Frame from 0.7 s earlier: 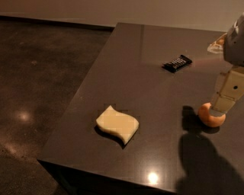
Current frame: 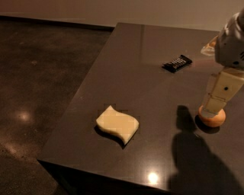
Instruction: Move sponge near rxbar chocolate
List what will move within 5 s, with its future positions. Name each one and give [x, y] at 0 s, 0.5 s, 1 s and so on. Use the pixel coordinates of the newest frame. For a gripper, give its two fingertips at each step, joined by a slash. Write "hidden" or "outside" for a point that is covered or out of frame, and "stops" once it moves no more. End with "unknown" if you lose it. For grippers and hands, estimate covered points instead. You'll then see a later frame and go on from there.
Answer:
yellow sponge: [117, 124] [117, 124] [117, 124] [117, 124] [117, 124] [117, 124] [117, 124] [117, 123] [117, 121] [129, 103] [147, 83]
robot gripper: [208, 115]/[203, 52] [182, 123]/[179, 61] [162, 129]/[163, 70] [148, 135]/[152, 78] [140, 139]/[145, 84] [139, 146]/[143, 91] [135, 150]/[139, 97] [131, 149]/[134, 106] [128, 138]/[131, 121] [140, 117]/[142, 103] [157, 95]/[158, 83]

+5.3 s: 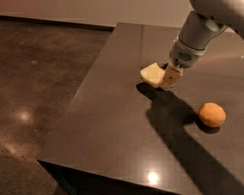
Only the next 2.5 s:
yellow sponge: [157, 77] [171, 71] [181, 68] [186, 67] [188, 66] [191, 71]
robot gripper: [165, 88]/[166, 76] [177, 81]/[178, 70] [187, 78]/[188, 67] [192, 78]/[193, 67] [193, 77]/[194, 66] [187, 83]/[197, 60]

